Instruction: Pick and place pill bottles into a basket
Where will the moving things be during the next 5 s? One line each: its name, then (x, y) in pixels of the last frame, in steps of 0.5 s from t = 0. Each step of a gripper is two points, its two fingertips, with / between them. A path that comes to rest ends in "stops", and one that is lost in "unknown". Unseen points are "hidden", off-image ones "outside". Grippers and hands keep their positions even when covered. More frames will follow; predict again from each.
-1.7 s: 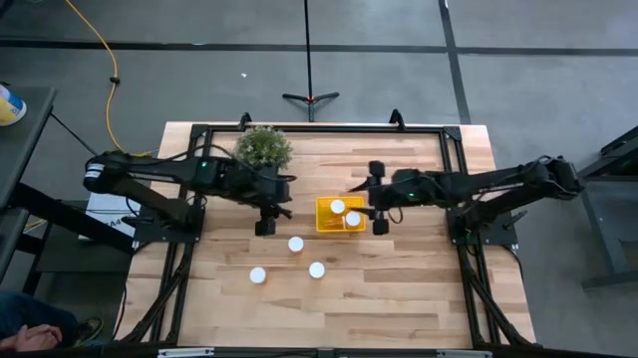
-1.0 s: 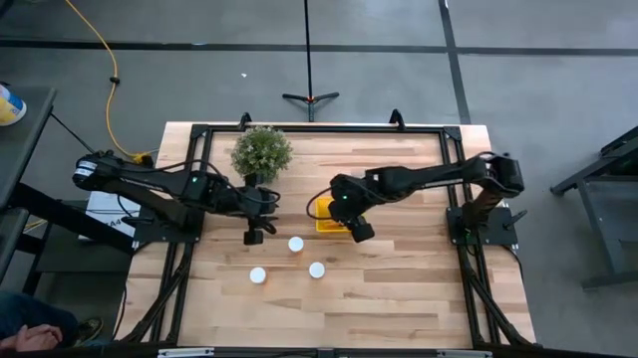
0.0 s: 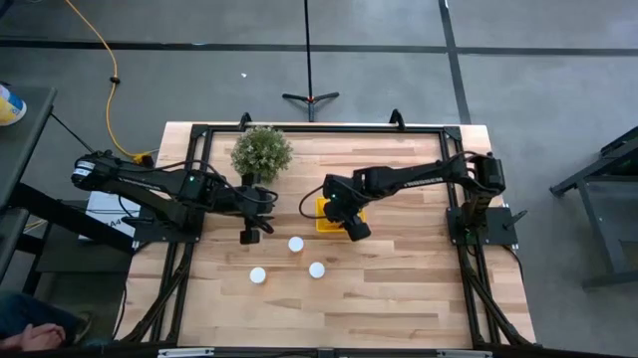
robot's right gripper: (339, 227)/(334, 215) (323, 216)/(319, 204) (322, 211)/(321, 210) (327, 207)/(327, 207) (335, 207)/(335, 206) (329, 212)/(328, 208) (335, 224)/(329, 208) (338, 226)/(334, 213) (338, 228)/(333, 214) stops

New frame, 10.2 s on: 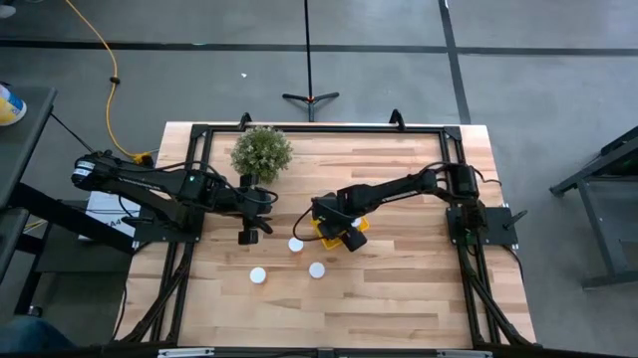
robot's left gripper: (271, 206)/(271, 219) (271, 205)/(271, 218) (271, 205)/(271, 218) (271, 206)/(271, 219) (282, 213)/(282, 226) (294, 219)/(292, 228) (298, 210)/(296, 221) (312, 206)/(310, 222) (314, 209)/(310, 224) (314, 212)/(310, 226) (318, 212)/(314, 226)
robot's right gripper: (340, 236)/(331, 223) (338, 232)/(332, 223) (338, 228)/(332, 219) (334, 226)/(328, 217) (335, 226)/(329, 217) (336, 221)/(329, 212) (334, 212)/(327, 204) (332, 212)/(325, 204) (327, 214)/(319, 206) (320, 210)/(312, 202) (317, 209)/(308, 202)

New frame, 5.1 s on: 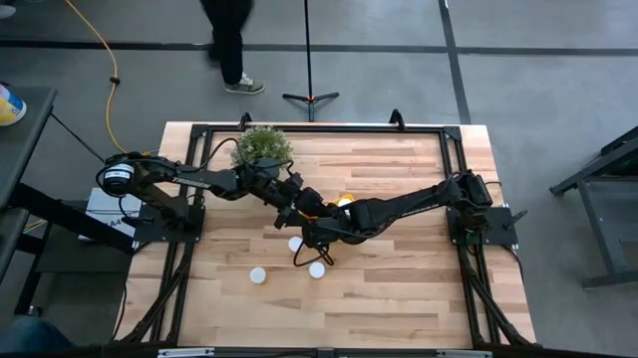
amber pill bottle with white cap: hidden hidden hidden (320, 208) hidden (317, 196) (318, 192) (319, 187) (321, 188) (324, 195) (327, 199)
robot's left gripper: (318, 212)/(314, 227) (317, 212)/(315, 223) (318, 212)/(316, 221) (318, 211)/(316, 221) (318, 205)/(316, 215) (319, 200)/(317, 210) (322, 195)/(319, 207) (324, 189)/(321, 201) (326, 189)/(325, 203) (327, 194)/(327, 209) (331, 196)/(332, 210)
robot's right gripper: (317, 209)/(308, 202) (318, 210)/(309, 203) (318, 210)/(309, 202) (323, 203)/(311, 194) (330, 196)/(319, 185) (344, 188)/(340, 172) (358, 206)/(362, 188) (372, 203)/(375, 189) stops

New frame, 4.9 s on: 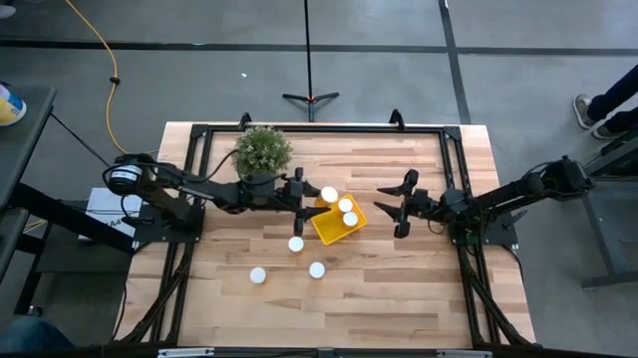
amber pill bottle with white cap: (326, 198) (329, 201) (332, 205) (330, 208) (332, 210) (332, 211) (333, 213) (334, 214) (337, 215) stops
robot's left gripper: (330, 195)/(330, 210) (334, 199)/(334, 213) (335, 203)/(337, 217) (334, 206)/(335, 220) (334, 209)/(336, 222) (334, 210)/(336, 223) (335, 212)/(336, 225) (336, 213)/(337, 226) (342, 213)/(342, 228) stops
robot's right gripper: (374, 202)/(376, 190) (373, 203)/(375, 192) (373, 203)/(375, 193) (373, 204)/(375, 194) (373, 205)/(375, 194) (372, 207)/(374, 196) (358, 216)/(360, 196) (340, 222)/(340, 201) (338, 222)/(337, 201) stops

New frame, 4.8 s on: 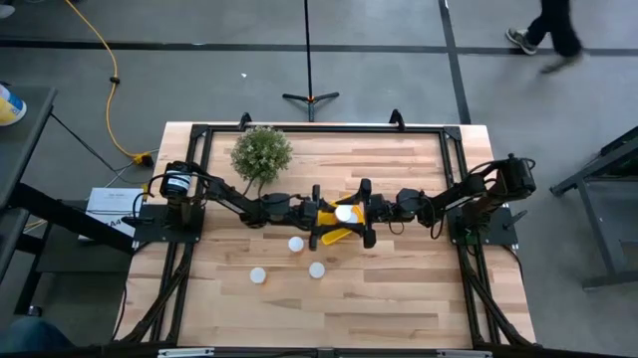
amber pill bottle with white cap: (340, 215) (341, 214) (342, 213) (341, 215) (338, 217) (333, 215) (334, 212) (334, 216) (335, 224) stops
robot's left gripper: (345, 213)/(345, 228) (346, 213)/(346, 228) (345, 213)/(344, 235) (330, 210)/(329, 235) (319, 202)/(320, 227) (317, 202)/(318, 227) (315, 201)/(317, 226) (312, 202)/(314, 227) stops
robot's right gripper: (337, 222)/(336, 203) (337, 219)/(336, 207) (336, 217)/(336, 206) (336, 217)/(336, 206) (332, 220)/(333, 209) (324, 218)/(326, 207) (330, 209)/(335, 200) (326, 212)/(333, 204) (327, 224)/(333, 216) stops

